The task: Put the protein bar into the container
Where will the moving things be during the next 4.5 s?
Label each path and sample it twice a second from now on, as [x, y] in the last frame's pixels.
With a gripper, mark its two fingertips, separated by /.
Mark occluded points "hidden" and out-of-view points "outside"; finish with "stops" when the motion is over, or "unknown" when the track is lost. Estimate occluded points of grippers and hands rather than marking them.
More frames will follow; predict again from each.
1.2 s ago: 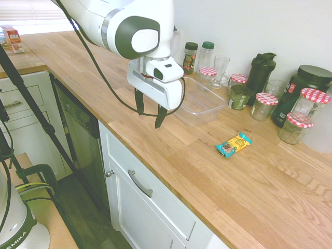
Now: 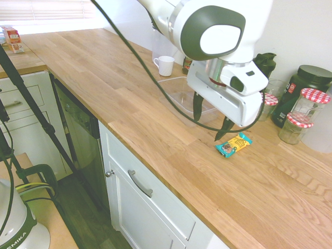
yellow and teal protein bar: [234, 145] [234, 145] [234, 145] [234, 145] [235, 139] [237, 133] [236, 126] [219, 114] [203, 103] [190, 93]
gripper: [216, 139]/[196, 121] [231, 145]/[213, 129] [236, 153]/[218, 137] [238, 158]/[220, 142] [237, 158]/[220, 143] [232, 153]/[223, 145] [231, 125]/[224, 120] [184, 82]/[178, 79] [182, 97]/[177, 94] [185, 98]/[180, 95]

